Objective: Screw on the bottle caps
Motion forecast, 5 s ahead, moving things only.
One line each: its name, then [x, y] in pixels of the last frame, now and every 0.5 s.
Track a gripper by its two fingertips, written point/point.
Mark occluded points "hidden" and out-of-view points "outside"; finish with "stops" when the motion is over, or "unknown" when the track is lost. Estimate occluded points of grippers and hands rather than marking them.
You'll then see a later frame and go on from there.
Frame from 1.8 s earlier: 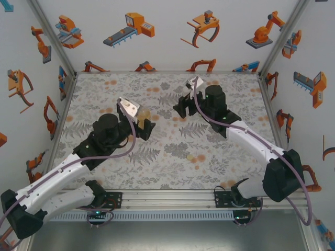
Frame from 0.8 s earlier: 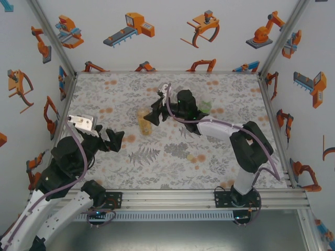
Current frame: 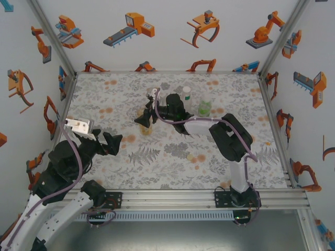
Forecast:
yellow-label bottle: [144, 121] [145, 122] [154, 120] [163, 118] [173, 119] [177, 118] [177, 116] stops
robot's left gripper: [98, 123]/[117, 128] [99, 123]/[118, 127] [117, 119]/[135, 125] [142, 114]/[155, 128] [164, 112]/[170, 131] [178, 109]/[181, 131] [182, 113]/[182, 134] [182, 116]/[182, 133] [182, 119]/[182, 132] [182, 119]/[182, 132] [180, 119]/[180, 131]
robot's right gripper: [135, 113]/[139, 105] [135, 113]/[139, 106] [143, 113]/[147, 104] [154, 111]/[160, 101] [167, 111]/[173, 100] [170, 111]/[177, 100] [172, 108]/[178, 98] [172, 107]/[178, 97] [172, 107]/[178, 97] [172, 107]/[178, 96] [179, 109]/[186, 97]

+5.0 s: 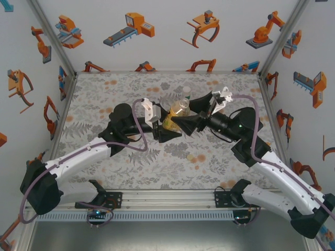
yellow-label bottle: [176, 115] [165, 108] [155, 109] [152, 108] [152, 108] [151, 107] [152, 107] [153, 108] [155, 108] [157, 116] [160, 128]
robot's left gripper: [180, 119]/[180, 131] [166, 111]/[171, 122] [157, 111]/[163, 122] [153, 111]/[160, 121] [152, 112]/[159, 121] [151, 111]/[158, 120] [152, 112]/[159, 120] [155, 113]/[162, 121] [155, 113]/[162, 121] [160, 115]/[165, 125] [161, 130]/[162, 142]
robot's right gripper: [178, 109]/[186, 97] [186, 118]/[197, 110] [187, 132]/[197, 127] [186, 141]/[194, 139] [185, 142]/[192, 142] [184, 147]/[192, 146] [184, 148]/[191, 147] [185, 150]/[192, 149] [185, 150]/[191, 149] [184, 142]/[190, 141] [184, 131]/[190, 128]

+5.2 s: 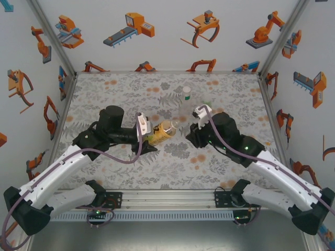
yellow-label bottle: [161, 133] [163, 140] [164, 143] [164, 143] [164, 144] [164, 145] [164, 145] [163, 146] [163, 148] [164, 146] [166, 141]
pale yellow bottle cap: hidden [191, 141] [188, 149] [188, 147] [187, 146] [187, 145] [185, 145] [183, 145] [183, 146] [183, 144] [184, 137]
robot's left gripper: [159, 134]/[160, 146] [160, 139]/[159, 152] [160, 141]/[159, 154] [161, 142]/[160, 155] [160, 142]/[159, 155] [160, 142]/[159, 155] [161, 143]/[159, 156] [161, 144]/[159, 157] [161, 146]/[159, 158] [162, 145]/[160, 158] [165, 138]/[164, 151]
robot's right gripper: [185, 129]/[190, 125] [187, 141]/[189, 133] [186, 151]/[186, 142] [185, 150]/[186, 141] [185, 150]/[185, 141] [185, 148]/[186, 139] [182, 146]/[182, 137] [181, 147]/[181, 138] [181, 149]/[181, 139] [181, 147]/[181, 138] [182, 132]/[185, 126]

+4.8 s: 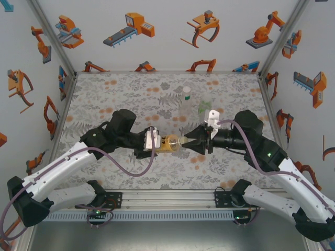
yellow-label bottle: [165, 144] [168, 136] [173, 130] [174, 128] [176, 128] [176, 134] [175, 142] [176, 137] [166, 126] [160, 120] [159, 120]
pale yellow bottle cap: [184, 141] [185, 131] hidden hidden hidden [195, 127] [197, 170] [204, 187] [206, 190] stops
robot's left gripper: [164, 142]/[162, 154] [166, 135]/[166, 147] [169, 130]/[171, 142] [169, 129]/[171, 140] [175, 126]/[177, 138] [176, 131]/[177, 144] [174, 141]/[173, 154] [173, 136]/[173, 148] [161, 124]/[165, 135] [157, 120]/[162, 131] [156, 122]/[160, 132]
robot's right gripper: [181, 140]/[183, 131] [185, 122]/[190, 119] [192, 114]/[197, 116] [193, 111]/[198, 114] [187, 111]/[196, 111] [195, 119]/[205, 110] [194, 147]/[197, 130] [193, 141]/[196, 128] [202, 123]/[206, 121] [204, 161]/[207, 161] [204, 178]/[207, 178]

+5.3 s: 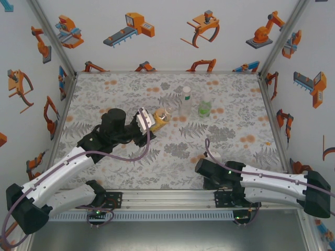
yellow-label bottle: [159, 120] [159, 120] [159, 120] [159, 120] [159, 120] [159, 120] [159, 120] [155, 119] [147, 117] [138, 117] [131, 116]
pale yellow bottle cap: [206, 190] hidden hidden [216, 183] [216, 185] [216, 185] [216, 185] [216, 185] hidden hidden hidden
robot's left gripper: [155, 121]/[160, 132] [155, 121]/[160, 132] [155, 122]/[160, 132] [155, 122]/[160, 132] [155, 122]/[160, 132] [155, 122]/[160, 132] [154, 121]/[159, 132] [154, 122]/[159, 133] [137, 115]/[144, 124] [128, 123]/[136, 131] [126, 123]/[134, 130]
robot's right gripper: [203, 178]/[206, 178] [207, 173]/[211, 173] [216, 165]/[223, 167] [212, 169]/[218, 170] [211, 170]/[217, 171] [211, 175]/[217, 176] [210, 176]/[214, 177] [208, 170]/[212, 171] [214, 159]/[220, 162] [230, 166]/[235, 171] [237, 164]/[243, 175]

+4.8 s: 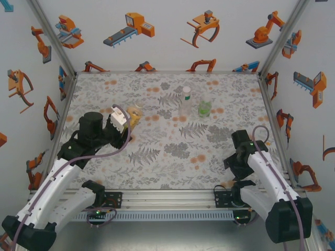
yellow-label bottle: [132, 117] [129, 115] [128, 112] [129, 111] [139, 109] [162, 112] [176, 113] [187, 114] [194, 117] [215, 114] [226, 110]
robot's left gripper: [127, 123]/[135, 131] [125, 122]/[133, 129] [125, 120]/[132, 127] [126, 120]/[133, 126] [139, 115]/[144, 122] [165, 119]/[168, 128] [187, 115]/[188, 125] [195, 121]/[195, 131] [193, 119]/[194, 134] [187, 126]/[190, 141] [210, 146]/[209, 159]
robot's right gripper: [235, 165]/[241, 175] [241, 168]/[246, 178] [246, 169]/[248, 178] [245, 164]/[247, 173] [226, 130]/[232, 136] [203, 114]/[211, 110] [189, 113]/[193, 102] [190, 110]/[193, 102] [194, 112]/[197, 105] [211, 105]/[220, 100] [222, 101]/[232, 96]

